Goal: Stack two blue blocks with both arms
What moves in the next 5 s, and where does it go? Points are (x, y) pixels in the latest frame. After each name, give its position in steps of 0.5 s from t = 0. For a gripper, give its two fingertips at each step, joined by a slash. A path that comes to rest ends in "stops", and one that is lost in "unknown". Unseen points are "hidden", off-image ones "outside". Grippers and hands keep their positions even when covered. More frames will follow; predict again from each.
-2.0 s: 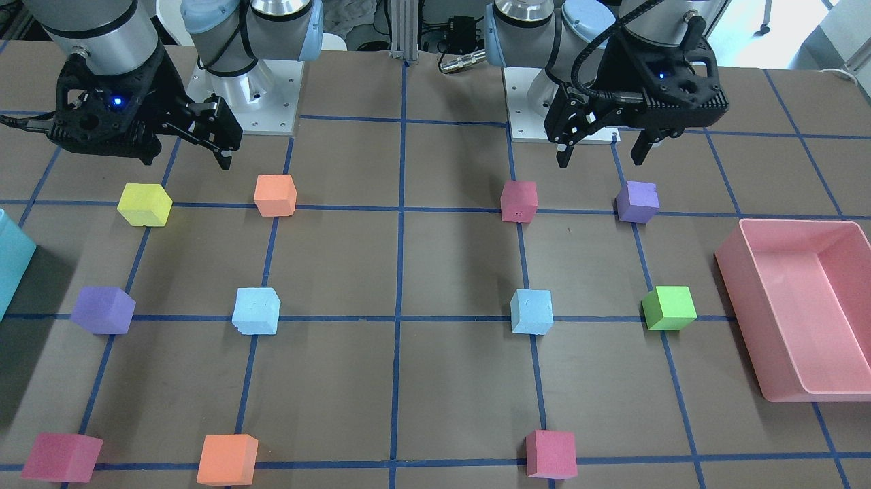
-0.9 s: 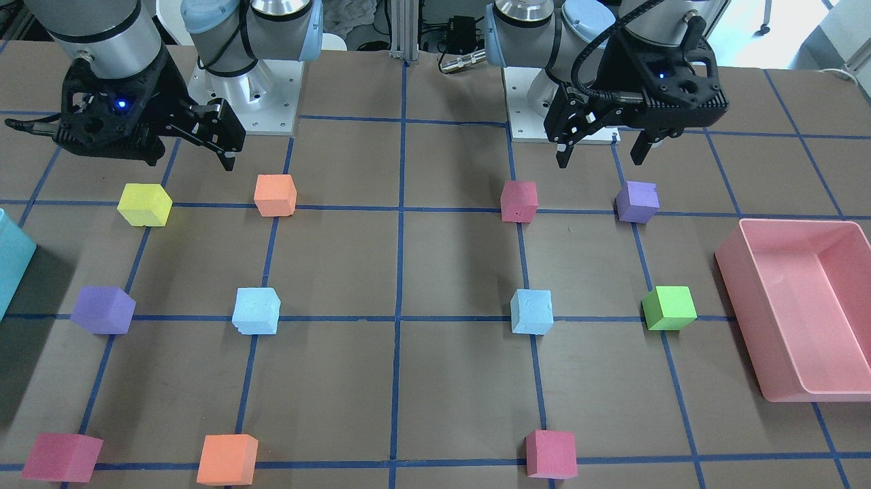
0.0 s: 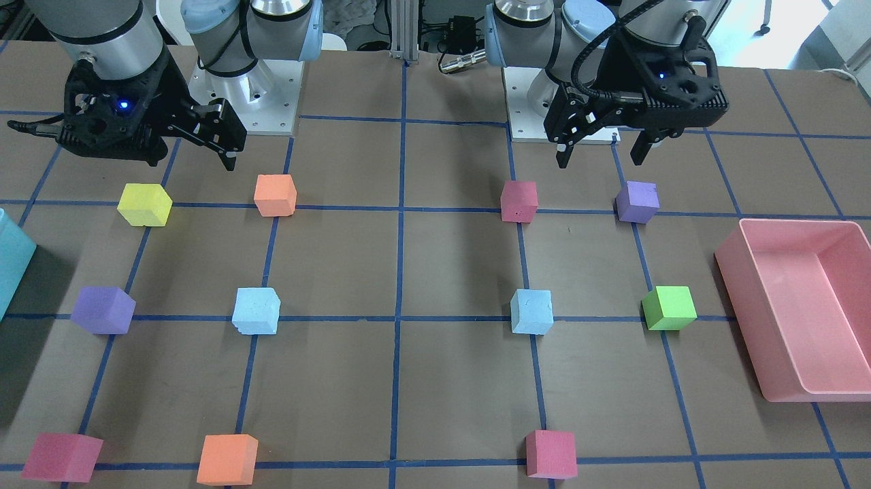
light blue block: (256, 311) (256, 311) (256, 311) (256, 311) (256, 311) (262, 311) (302, 309) (342, 308) (376, 307) (392, 307) (393, 304)
robot's left gripper: (631, 161)/(564, 163) (632, 161)/(564, 163) (632, 161)/(564, 163) (632, 161)/(564, 164) (632, 161)/(565, 164) (633, 161)/(565, 163) (632, 161)/(564, 163) (632, 161)/(564, 163) (632, 161)/(564, 163) (631, 161)/(563, 164) (619, 179)/(554, 181)
robot's right gripper: (231, 166)/(160, 162) (230, 168)/(159, 163) (238, 228)/(172, 224) (258, 295)/(200, 292) (271, 316)/(217, 313) (276, 315)/(227, 312) (275, 315)/(248, 314) (348, 310)/(321, 307) (392, 307)/(367, 303) (406, 306)/(381, 302) (407, 306)/(382, 302)

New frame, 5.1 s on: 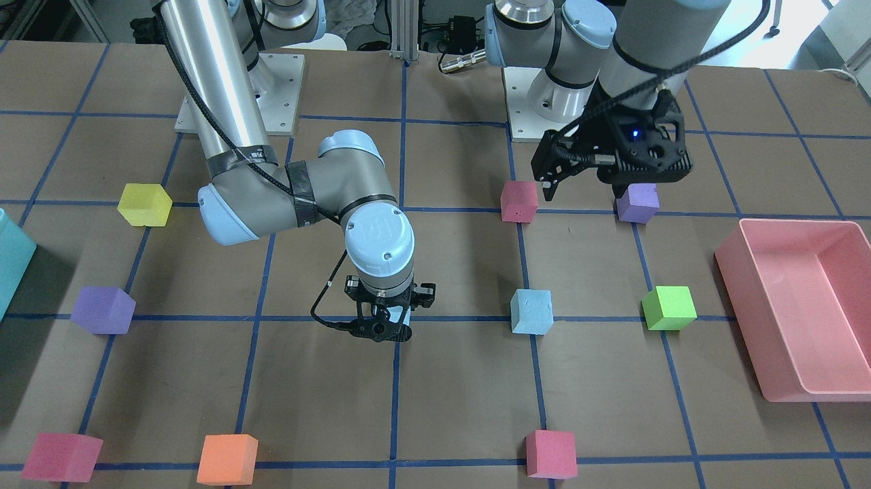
light blue block: (532, 311) (532, 311) (532, 311) (531, 311) (517, 307) (473, 295) (429, 282) (407, 281) (393, 284) stops
robot's left gripper: (612, 195)/(549, 198) (571, 270)/(519, 272) (553, 296)/(506, 294) (550, 310)/(505, 307) (539, 313)/(511, 311) (509, 304)/(481, 302) (446, 284)/(416, 281) (418, 280)/(390, 276) (409, 286)/(381, 283) (409, 287)/(381, 284) (418, 287)/(373, 282)
robot's right gripper: (410, 305)/(378, 301) (410, 304)/(360, 298) (320, 284)/(260, 278) (230, 212)/(161, 205) (227, 187)/(159, 180) (230, 171)/(162, 165) stops

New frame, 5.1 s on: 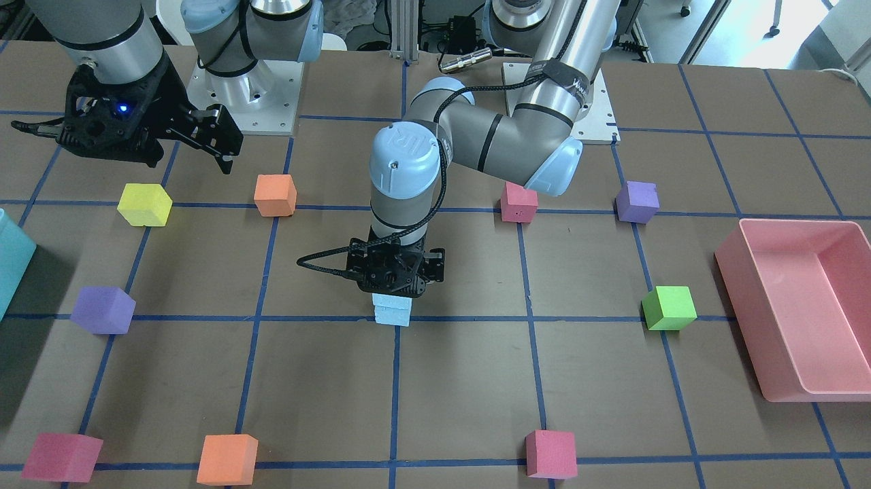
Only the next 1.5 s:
robot's left gripper: (420, 286)/(370, 280) (451, 250)/(393, 245) (526, 192)/(463, 186) (594, 178)/(528, 172)

